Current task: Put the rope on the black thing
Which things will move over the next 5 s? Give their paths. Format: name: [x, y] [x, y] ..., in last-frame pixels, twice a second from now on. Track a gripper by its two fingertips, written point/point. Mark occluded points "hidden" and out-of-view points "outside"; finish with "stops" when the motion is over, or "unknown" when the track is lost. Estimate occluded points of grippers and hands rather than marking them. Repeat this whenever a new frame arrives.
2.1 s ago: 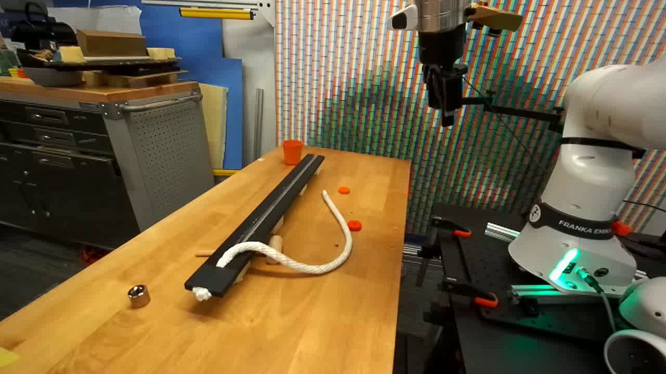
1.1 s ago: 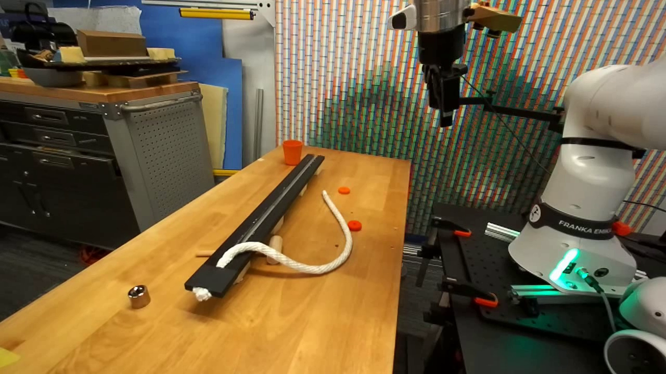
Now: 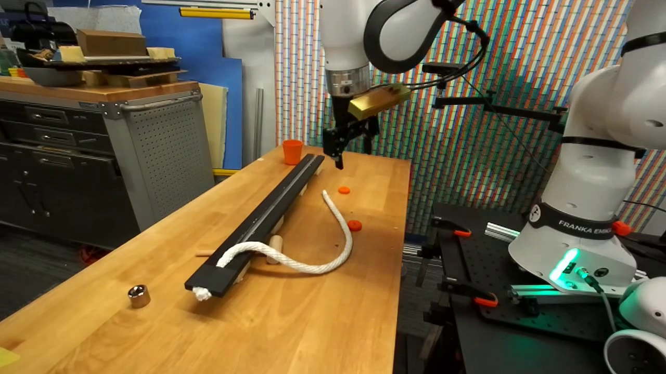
white rope: [296, 263] [296, 263] [296, 263] [296, 263] [296, 263] [296, 263] [297, 263] [298, 262] [296, 252] [288, 225] [274, 214]
gripper: [367, 153]/[341, 167] [347, 162]/[319, 170] [340, 186]/[313, 192] [342, 191]/[314, 197] [344, 191]/[316, 195] [349, 193]/[322, 196] [347, 201]/[334, 203] [342, 201]/[339, 201] [339, 178]/[336, 178] [334, 143]/[331, 142] [325, 130]/[322, 130]

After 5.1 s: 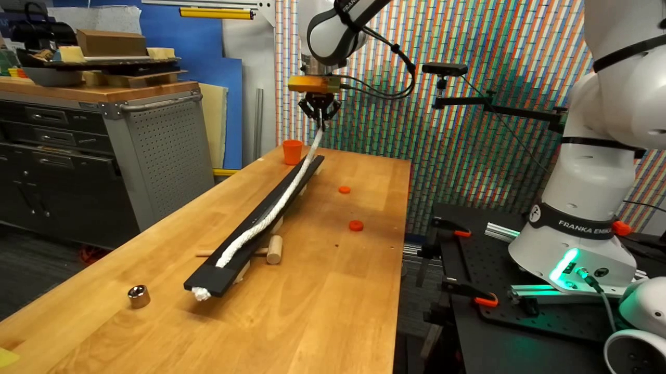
gripper: [323, 130]/[320, 130] [314, 136]/[311, 136] [314, 146]/[312, 146] [315, 150]/[313, 150] [314, 156]/[312, 157] [314, 158]/[311, 159] [312, 158]/[309, 158] [313, 158]/[311, 158] [319, 156]/[311, 157] [329, 149]/[308, 152] [325, 136]/[302, 139]

